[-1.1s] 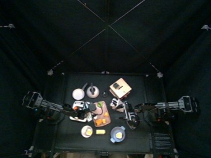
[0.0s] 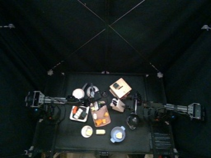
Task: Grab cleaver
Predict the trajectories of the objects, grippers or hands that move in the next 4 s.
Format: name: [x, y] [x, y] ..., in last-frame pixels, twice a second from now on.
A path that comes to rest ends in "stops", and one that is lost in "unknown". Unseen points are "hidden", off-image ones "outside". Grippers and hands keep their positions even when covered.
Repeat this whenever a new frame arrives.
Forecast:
robot's left gripper: [104, 100] [103, 93] [109, 103] [111, 103] [111, 94] [113, 97] [114, 96] stops

